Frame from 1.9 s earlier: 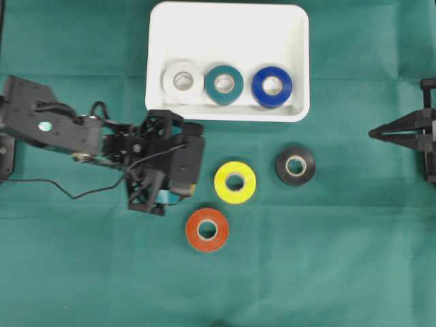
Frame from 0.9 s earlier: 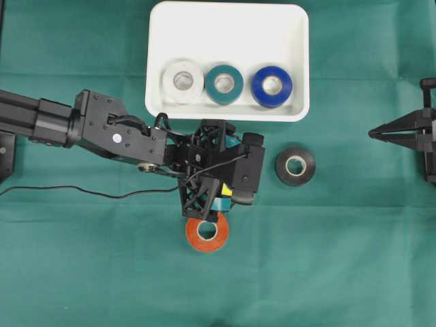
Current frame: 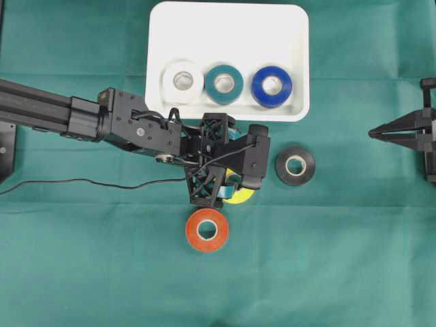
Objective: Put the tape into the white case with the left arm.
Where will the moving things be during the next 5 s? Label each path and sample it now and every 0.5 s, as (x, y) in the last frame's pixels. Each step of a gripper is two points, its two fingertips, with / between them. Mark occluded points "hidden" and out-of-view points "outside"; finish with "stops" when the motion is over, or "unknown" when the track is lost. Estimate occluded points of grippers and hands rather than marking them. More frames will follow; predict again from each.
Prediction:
yellow tape roll: (235, 183) (234, 186) (232, 192) (223, 194) (221, 156) (223, 98) (224, 56) (226, 50) (228, 46) stops
robot's left gripper: (241, 155)/(236, 189) (241, 164)/(239, 180) (239, 169)/(238, 180) (228, 173)/(226, 185) (228, 138)/(226, 150) (225, 69)/(225, 81) (228, 30)/(229, 41) (229, 13)/(231, 53) (222, 19)/(224, 59) (184, 46)/(183, 88) (140, 62)/(138, 105)

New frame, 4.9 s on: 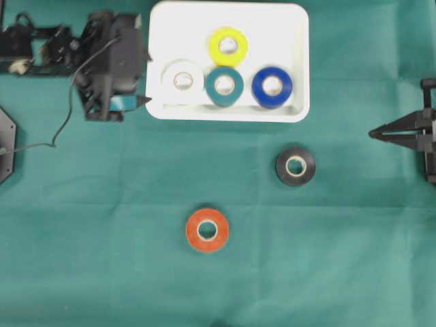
robot's left gripper: (151, 58)/(150, 101) (111, 71)/(110, 114) (92, 83)/(91, 127) (88, 124)/(79, 167) (76, 136)/(65, 179) (96, 144)/(84, 186) (145, 157)/(134, 198) (198, 187)/(185, 227) (218, 200)/(204, 240) (219, 203)/(207, 241) (220, 198)/(209, 232)

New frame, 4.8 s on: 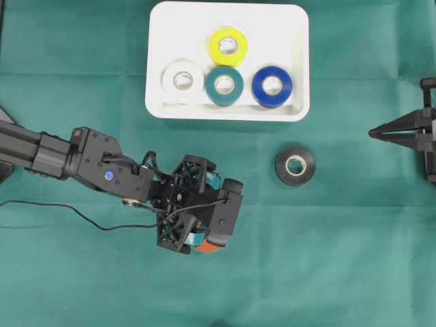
red tape roll: (207, 230) (198, 229) (190, 228) (186, 192) (186, 133) (185, 82) (184, 68) (184, 53) (183, 47) stops
robot's left gripper: (220, 198)/(208, 235) (215, 209)/(212, 220) (208, 208)/(204, 219) (196, 197)/(193, 209) (188, 123)/(187, 135) (187, 54)/(187, 65) (183, 27)/(185, 37) (182, 12)/(189, 50) (177, 25)/(182, 67) (147, 66)/(145, 111) (107, 78)/(105, 123)

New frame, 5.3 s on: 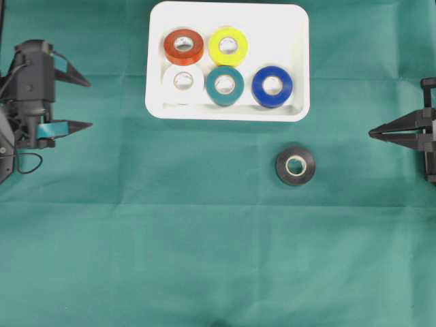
black tape roll: (296, 166) (296, 166) (296, 166) (296, 166) (296, 166) (296, 166) (296, 166) (296, 166) (295, 164) (295, 165) (292, 155)
robot's left gripper: (89, 82)/(90, 127) (80, 92)/(79, 138) (103, 108)/(99, 154) (159, 113)/(155, 157) (221, 124)/(216, 168) (276, 129)/(272, 172) (300, 132)/(296, 174) (302, 128)/(299, 167) (302, 143)/(301, 154) (304, 151)/(302, 162) (300, 142)/(298, 154)

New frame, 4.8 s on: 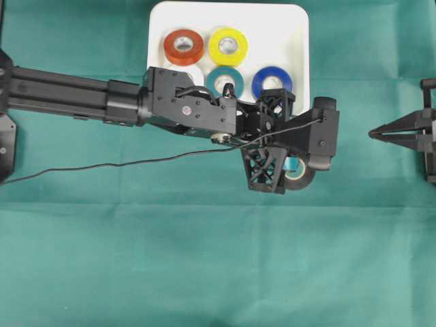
black tape roll: (294, 170) (289, 136) (275, 79) (268, 69) (261, 65) stops
robot's left gripper: (303, 149)/(302, 161) (297, 117)/(296, 129) (278, 58)/(279, 69) (272, 36)/(275, 64) (268, 32)/(273, 70) (239, 59)/(241, 99) (201, 77)/(200, 119) (170, 89)/(167, 132) (129, 89)/(128, 133) (83, 89)/(82, 134) (63, 92)/(62, 136)

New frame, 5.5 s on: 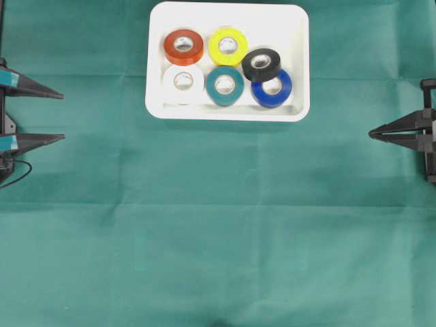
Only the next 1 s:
robot's left gripper: (60, 95)/(60, 138) (60, 97)/(60, 140) (61, 110)/(57, 154)

